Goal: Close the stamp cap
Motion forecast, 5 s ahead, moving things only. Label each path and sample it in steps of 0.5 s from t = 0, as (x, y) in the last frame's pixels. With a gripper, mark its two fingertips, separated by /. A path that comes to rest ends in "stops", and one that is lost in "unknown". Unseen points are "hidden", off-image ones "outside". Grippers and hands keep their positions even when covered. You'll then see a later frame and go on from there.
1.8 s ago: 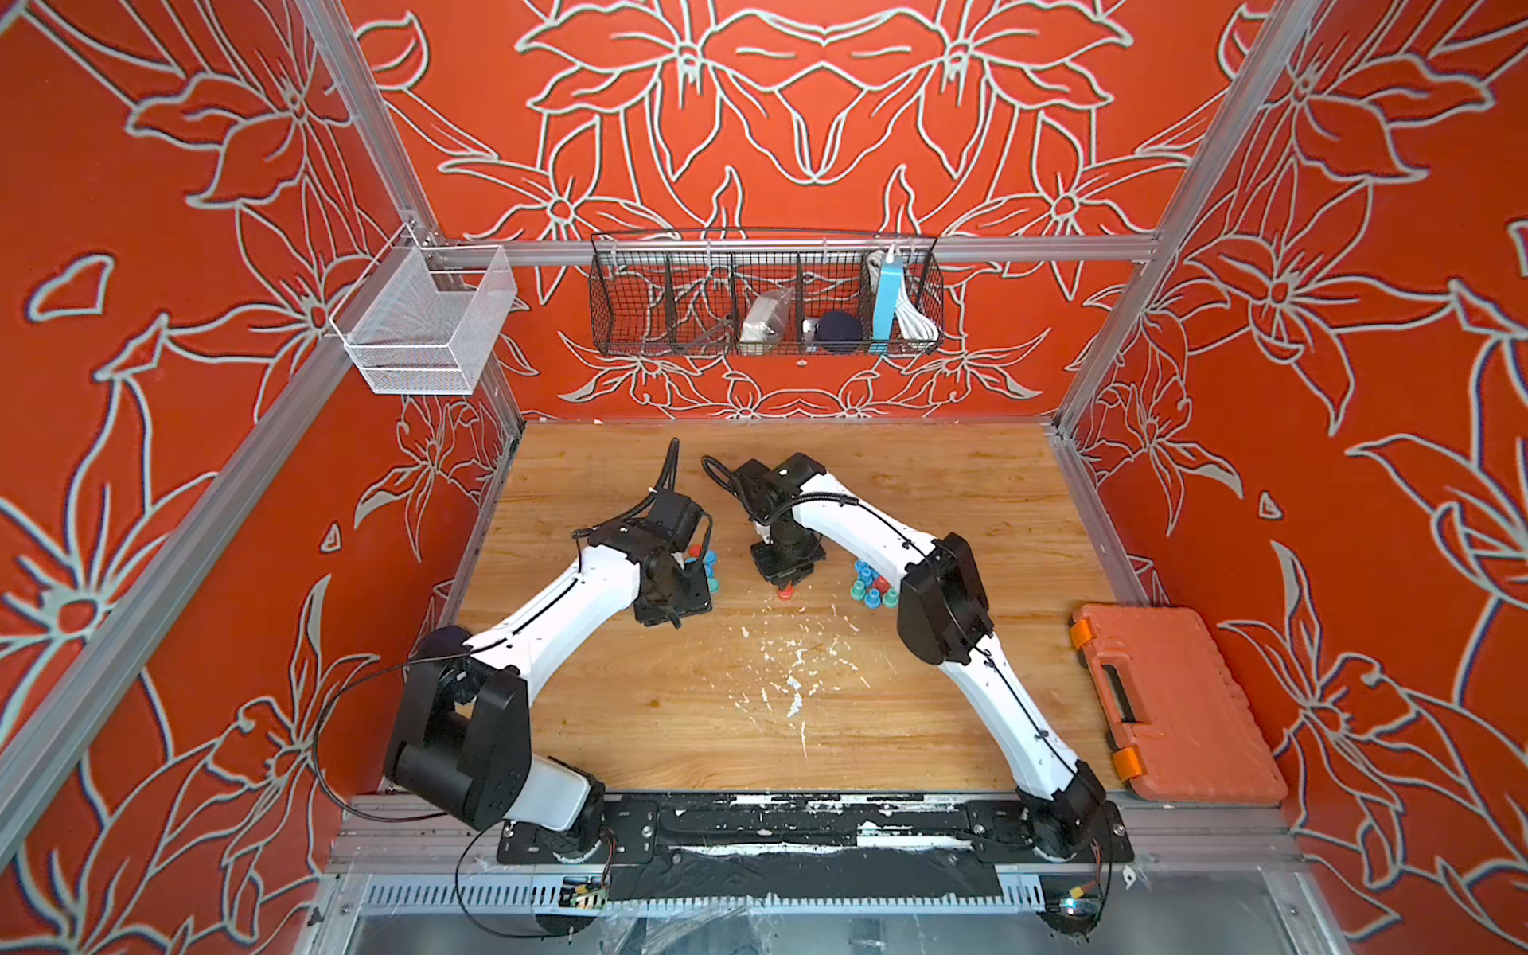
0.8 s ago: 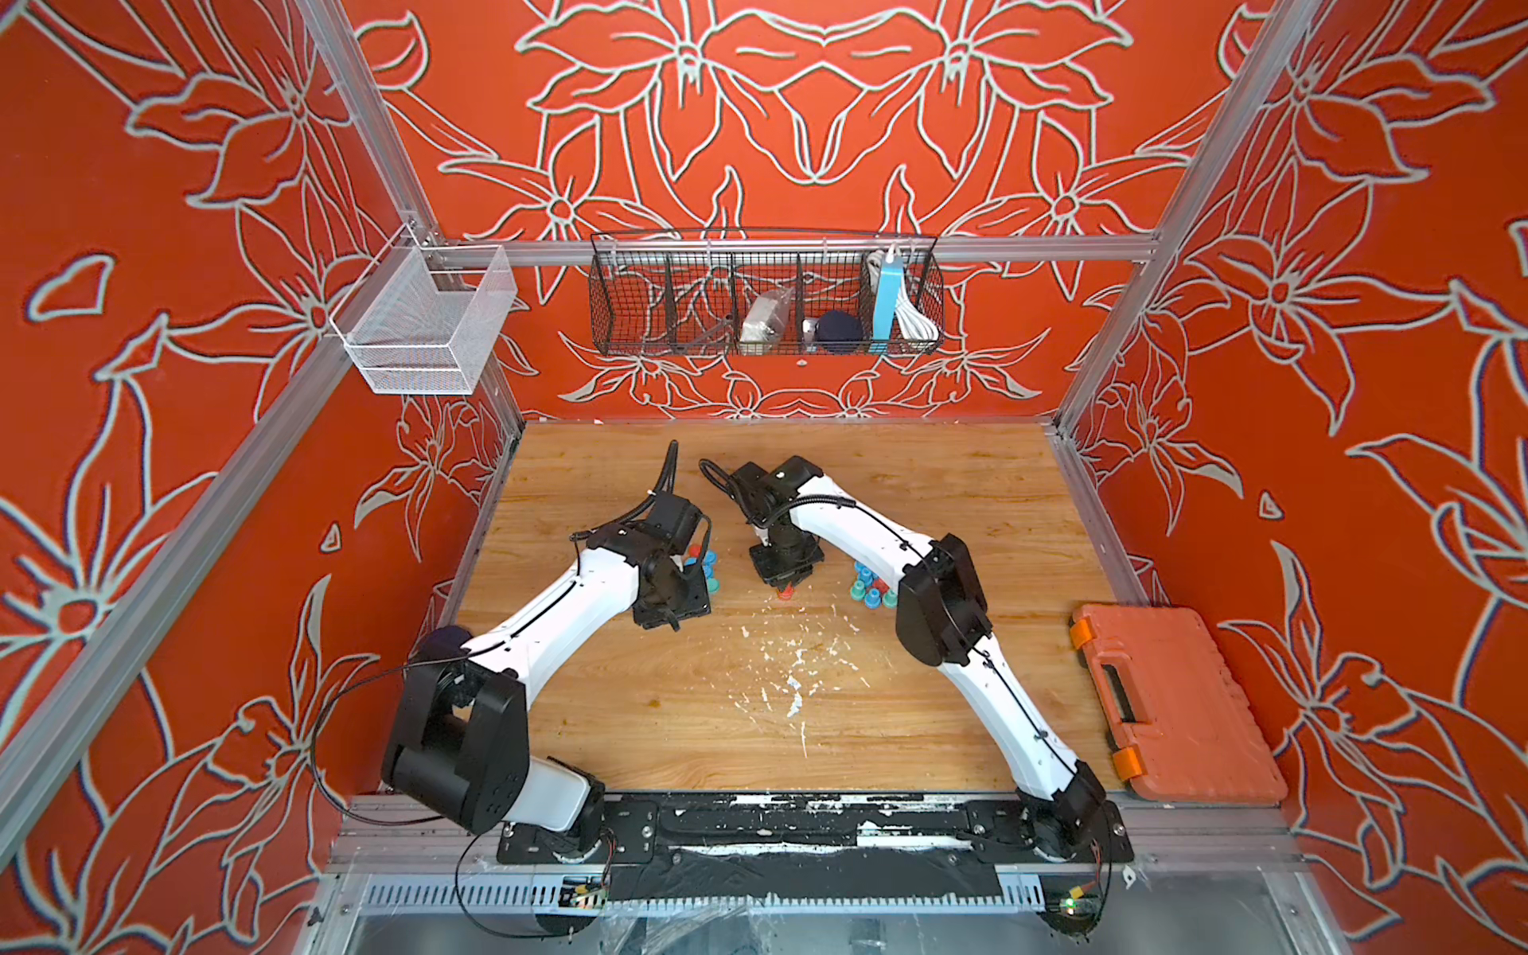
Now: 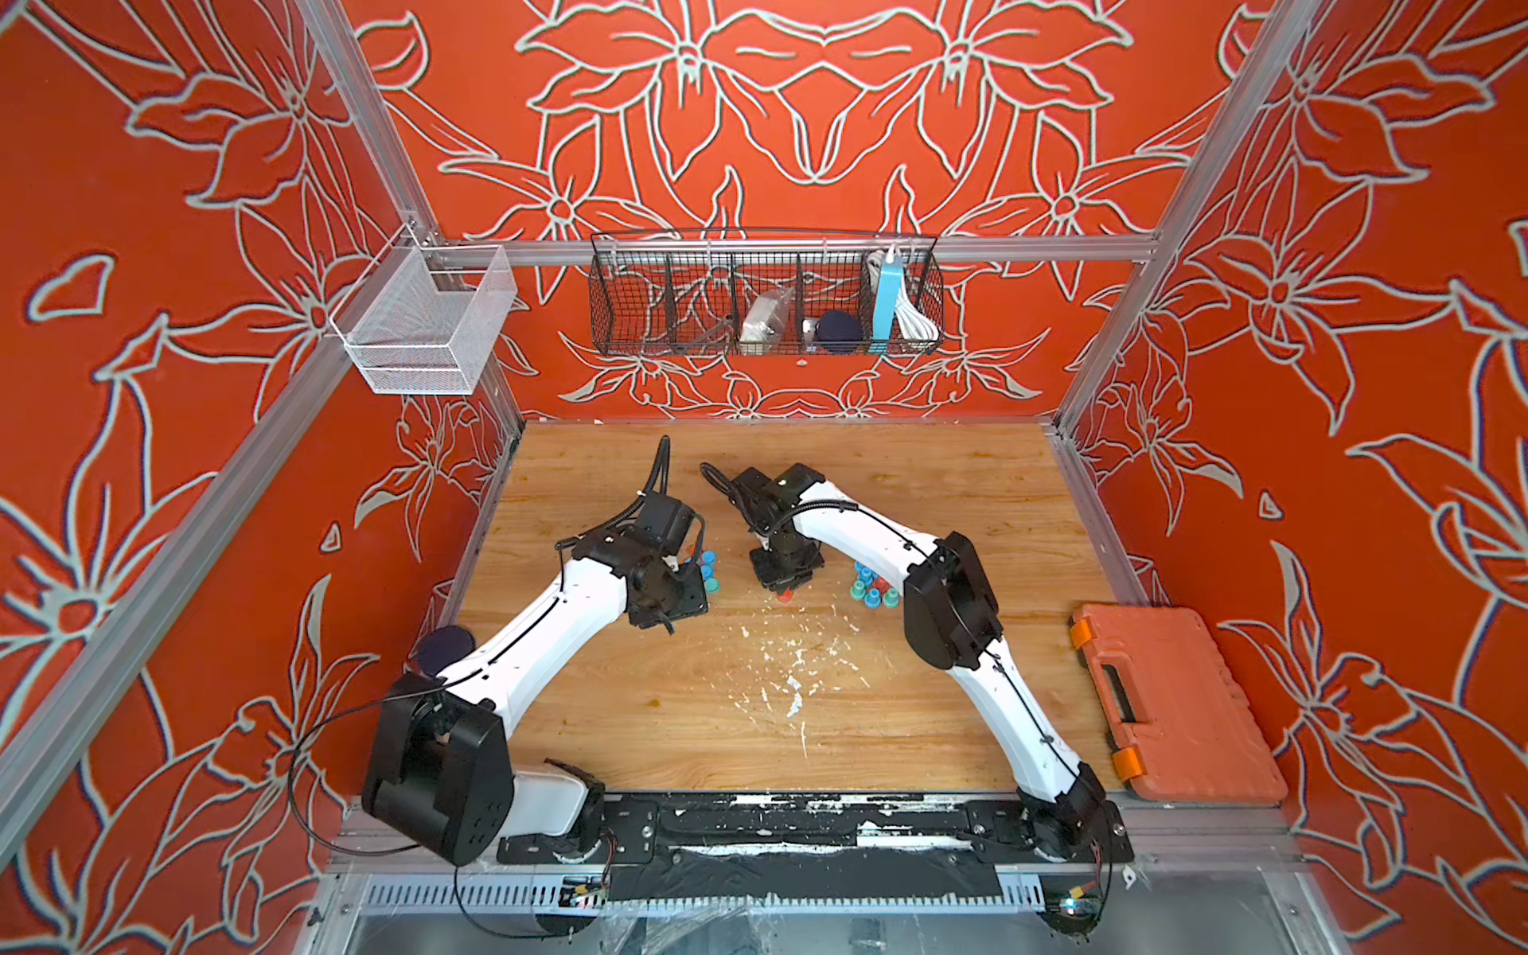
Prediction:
red stamp with cap: (783, 592) (778, 585) (777, 587) (769, 584) (770, 597) (785, 610) (805, 617) (817, 621) (817, 623) (812, 621) hidden
left gripper: (671, 633)/(664, 621) (673, 614)/(666, 604) (668, 619)/(659, 607) (665, 625)/(655, 613) (659, 628)/(651, 616) (695, 623)/(694, 613) (759, 616)/(769, 609) (799, 613)/(817, 609) (803, 617)/(825, 616) (805, 621)/(821, 621) (776, 639)/(791, 629)
right gripper: (776, 590)/(793, 587) (778, 580)/(797, 575) (785, 580)/(806, 575) (778, 572)/(801, 568) (763, 569)/(788, 568) (801, 565)/(827, 567) (875, 557)/(899, 560) (928, 554)/(952, 559) (951, 561)/(975, 566) (960, 563)/(984, 568) (925, 561)/(947, 568)

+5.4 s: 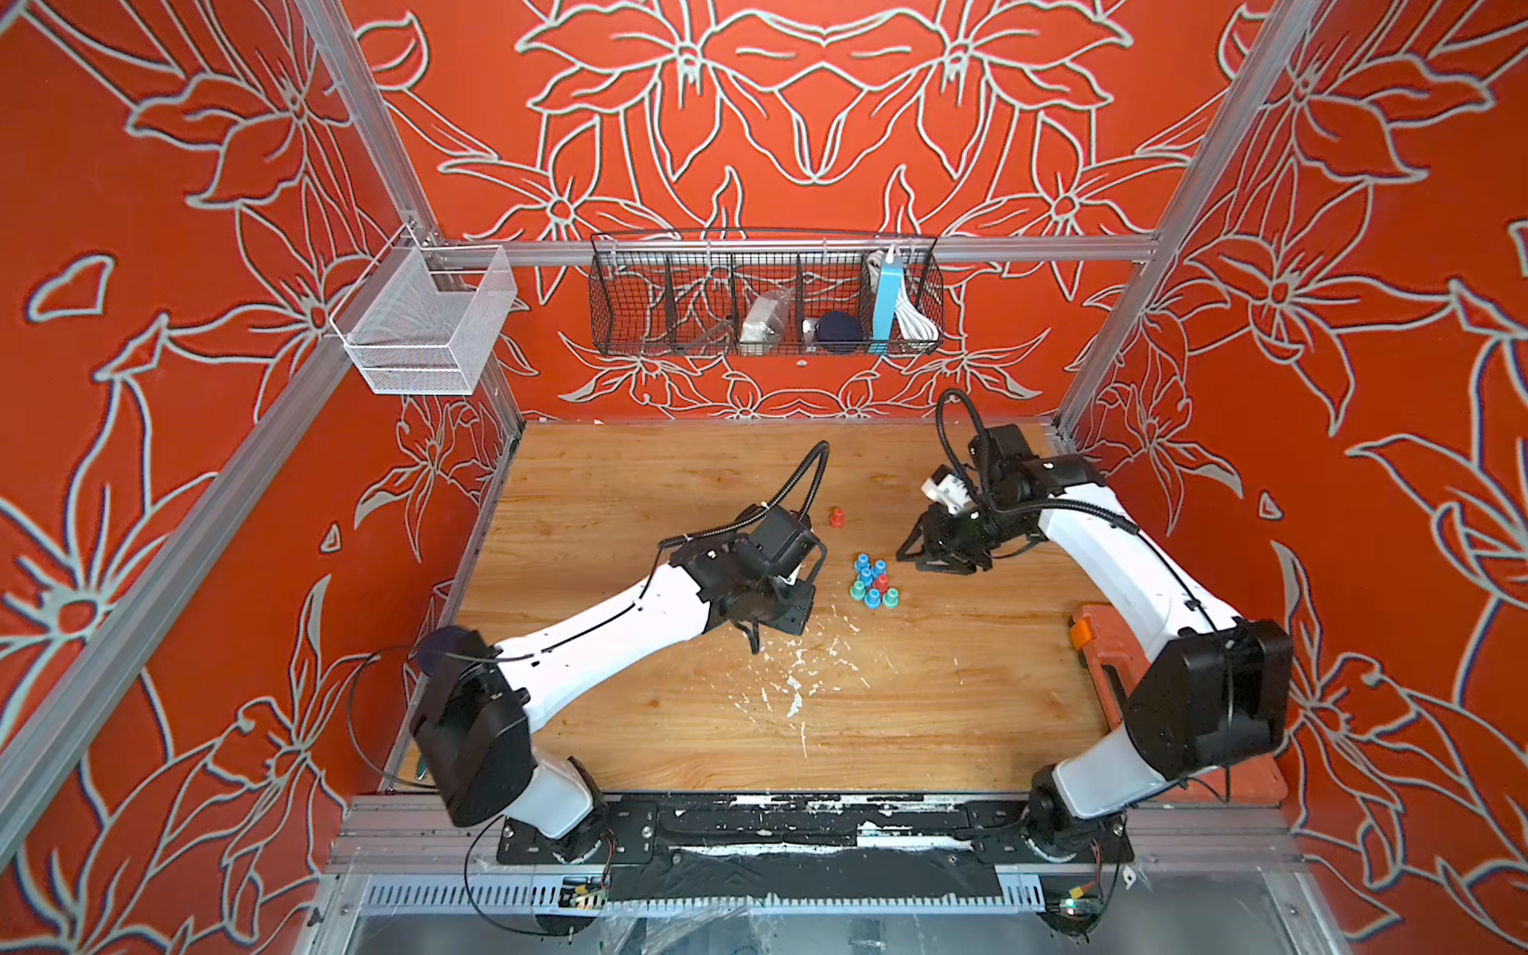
red stamp with cap: hidden (800, 680) (857, 642) (862, 640) (862, 640) hidden hidden hidden hidden hidden hidden
left gripper: (755, 652)/(769, 635) (750, 695)/(762, 673) (733, 709)/(747, 685) (712, 714)/(722, 689) (696, 712)/(703, 685) (680, 713)/(687, 686) (672, 709)/(679, 683) (665, 710)/(674, 684) stops
right gripper: (900, 559)/(919, 568) (843, 566)/(862, 573) (867, 599)/(888, 606) (872, 620)/(892, 626) (856, 632)/(875, 639) (842, 649)/(863, 653) (845, 654)/(866, 656) (848, 655)/(868, 658) (852, 656)/(869, 659) (849, 613)/(864, 617) (843, 531)/(855, 538)

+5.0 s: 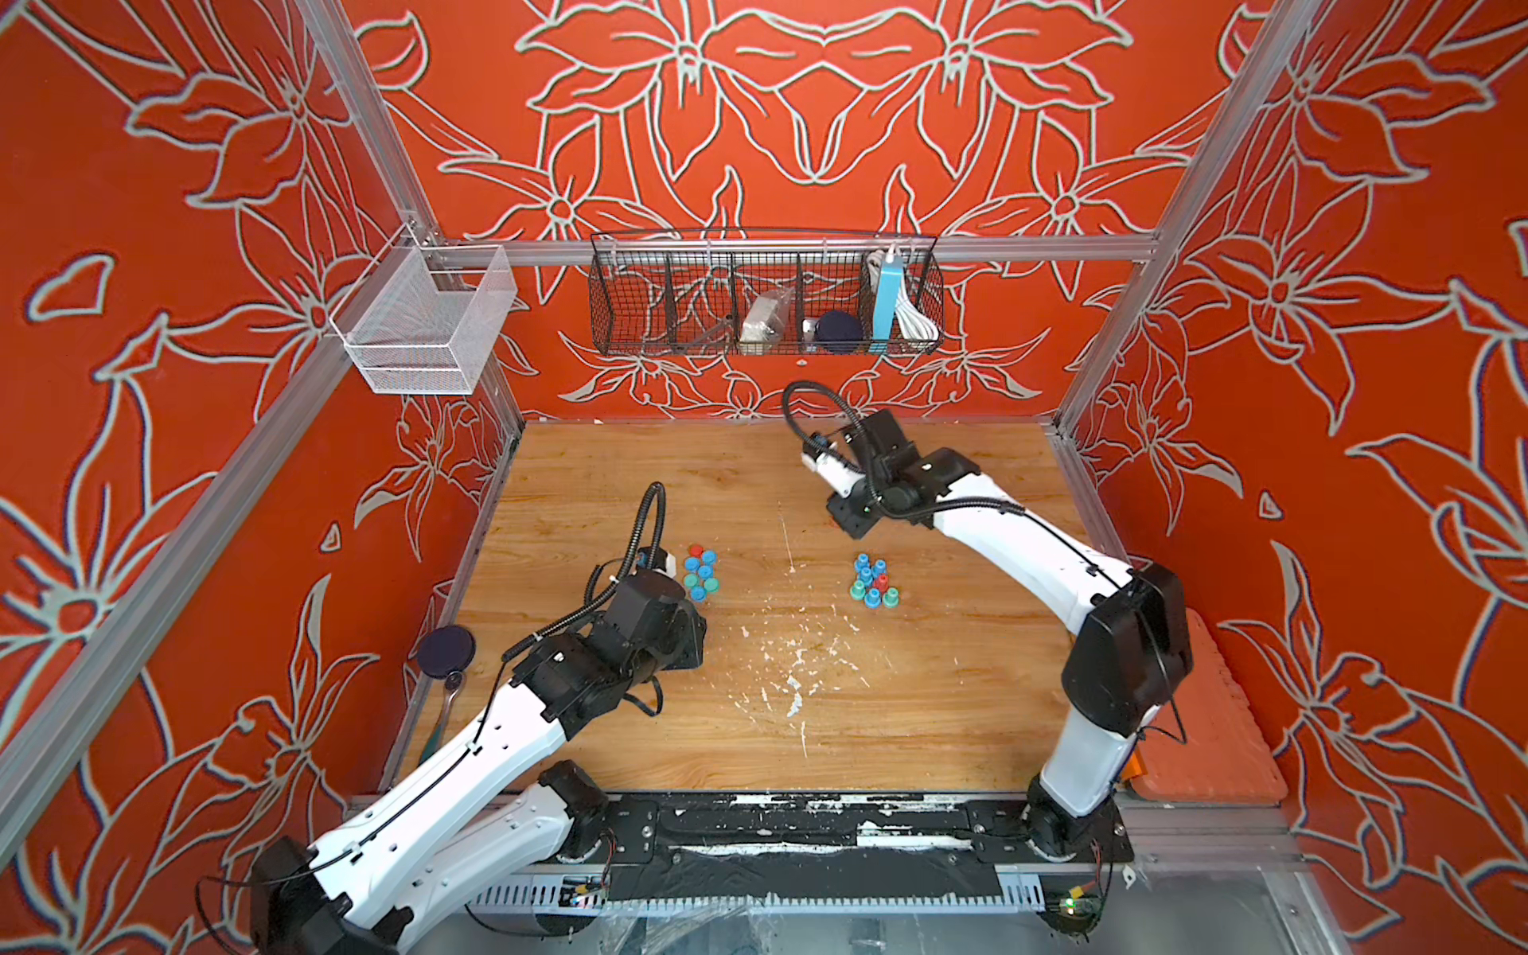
red stamp with cap: hidden hidden (860, 475) (854, 480) (853, 484) (857, 492) hidden hidden hidden hidden (785, 604)
right gripper: (843, 525)/(855, 532) (855, 480)/(863, 491) (855, 471)/(863, 482) (849, 478)/(859, 487) (847, 481)/(857, 491) (851, 493)/(861, 502) (853, 503)/(865, 510) (861, 509)/(873, 517) (875, 528)/(886, 538) (843, 570)/(852, 573) (780, 614)/(790, 600)

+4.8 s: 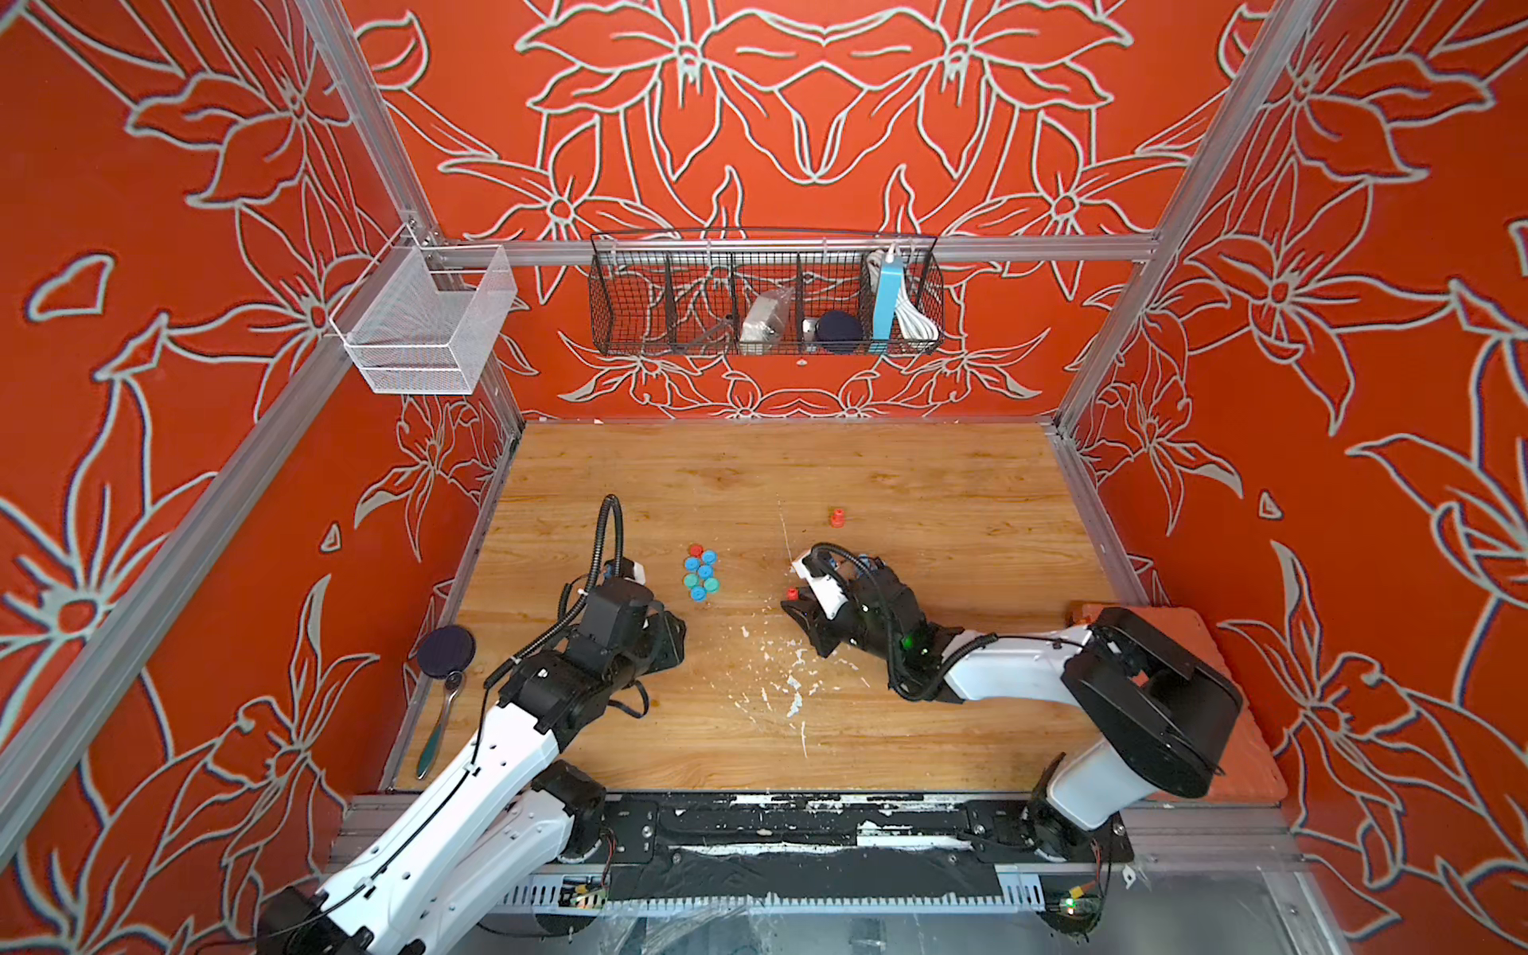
red stamp with cap: (790, 592) (780, 621) (776, 640) (780, 645) (788, 657) (788, 660) (788, 661) hidden hidden hidden hidden
right gripper: (786, 602)/(795, 590) (773, 630)/(785, 616) (769, 650)/(784, 636) (773, 654)/(787, 640) (781, 666)/(795, 652) (776, 623)/(793, 626) (781, 635)/(798, 649) (783, 660)/(798, 672) (780, 662)/(794, 671) (779, 659)/(792, 666) (787, 626)/(799, 633)

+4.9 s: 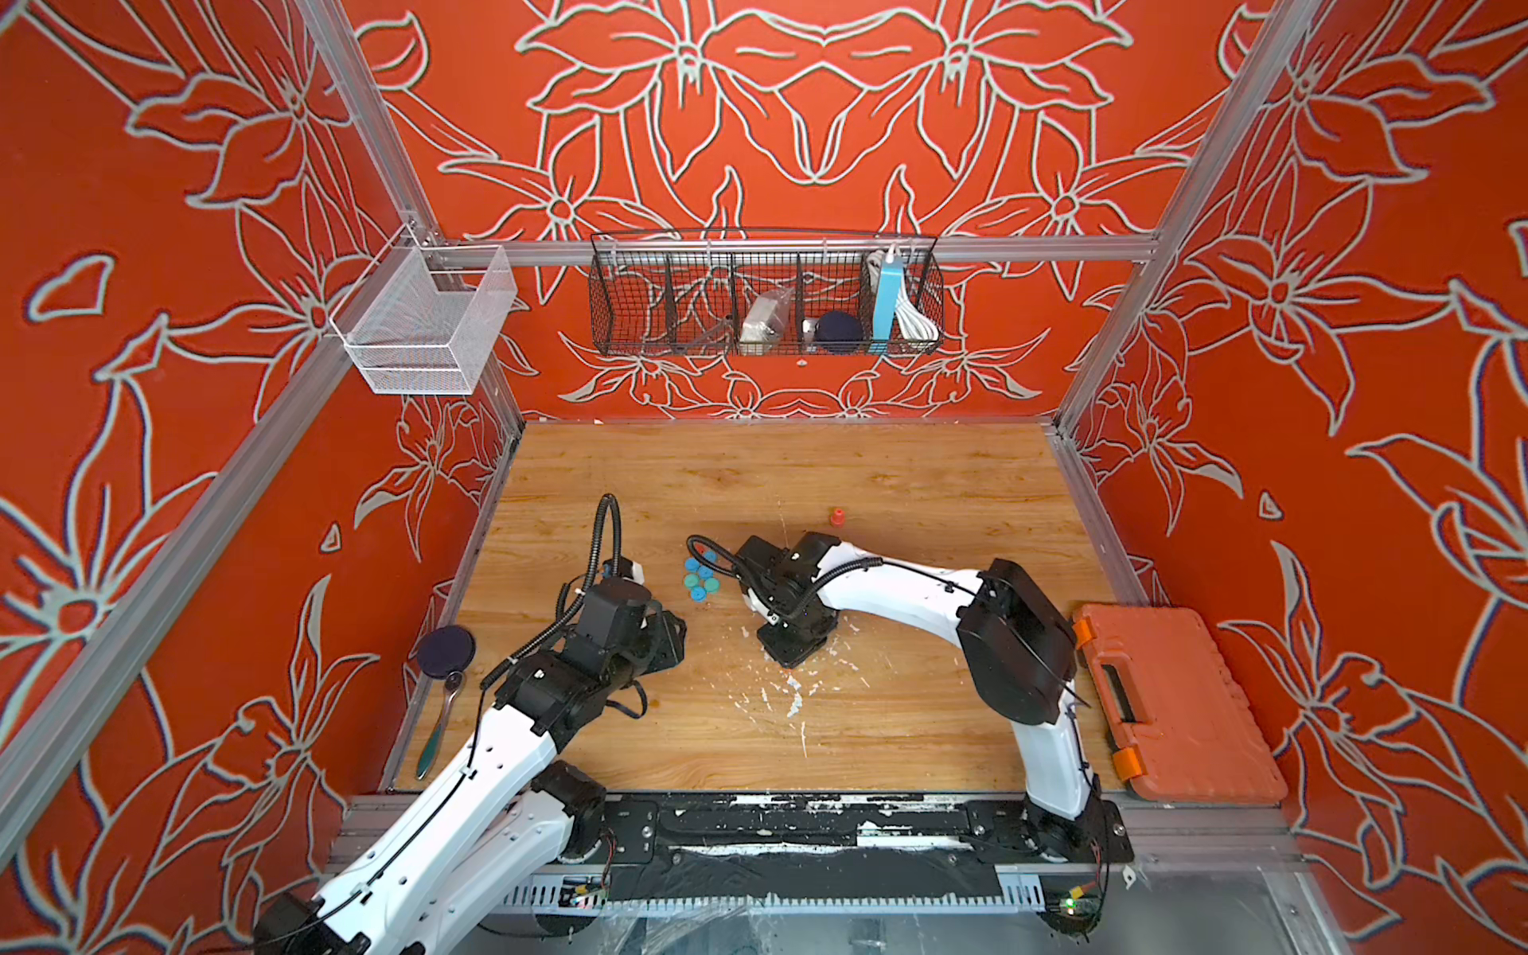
left gripper: (640, 716)/(647, 692) (640, 716)/(647, 692) (642, 711)/(649, 688) (642, 708)/(649, 686) (645, 702)/(652, 680) (674, 646)/(681, 628) (691, 565)/(705, 559) (688, 551)/(705, 549) (688, 554)/(702, 552) (690, 554)/(702, 552) (714, 544)/(726, 542)
right gripper: (778, 657)/(790, 664) (821, 506)/(836, 511) (864, 504)/(879, 501) (861, 511)/(876, 510) (858, 517)/(876, 515) (881, 499)/(903, 496) (900, 503)/(921, 501) stops

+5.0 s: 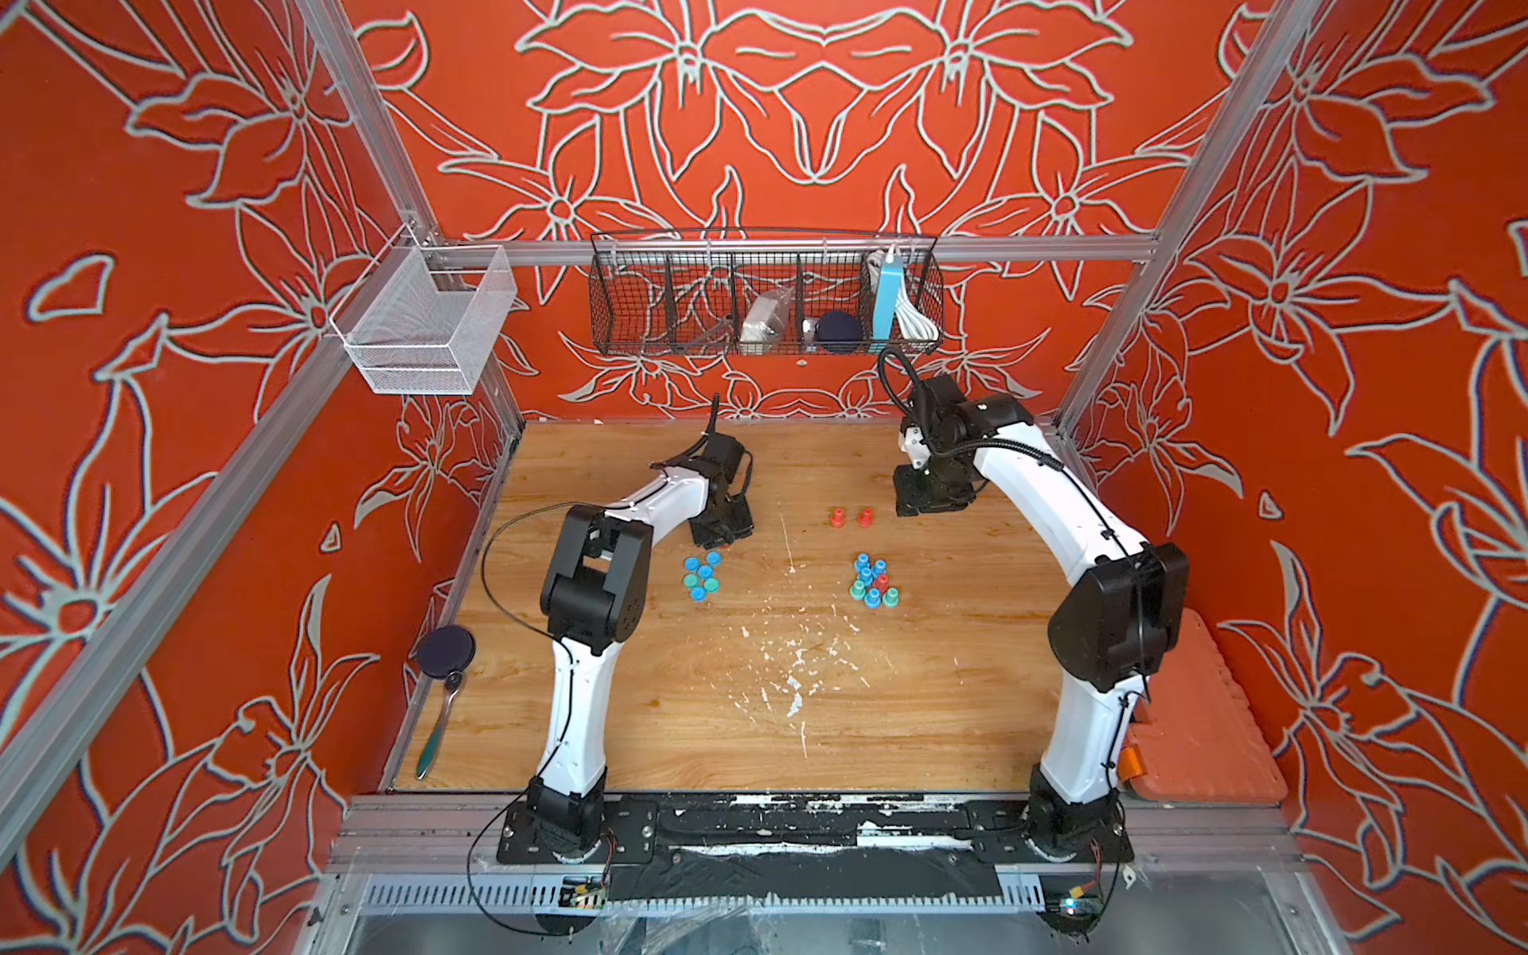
left gripper: (714, 544)/(726, 542) (767, 568)/(780, 568) (780, 576)/(796, 575) (767, 573)/(785, 571) (756, 573)/(775, 571) (750, 574)/(769, 572) (742, 573)/(761, 570) (729, 572)/(748, 569) (715, 571)/(734, 569) (701, 578)/(720, 575) (690, 580)/(710, 578)
right gripper: (905, 513)/(926, 511) (915, 522)/(937, 519) (910, 538)/(932, 535) (895, 558)/(916, 556) (881, 573)/(903, 571) (876, 578)/(894, 576) (872, 570)/(887, 568) (863, 544)/(878, 542) (852, 522)/(866, 520) (803, 545)/(817, 542) (783, 562)/(797, 560)

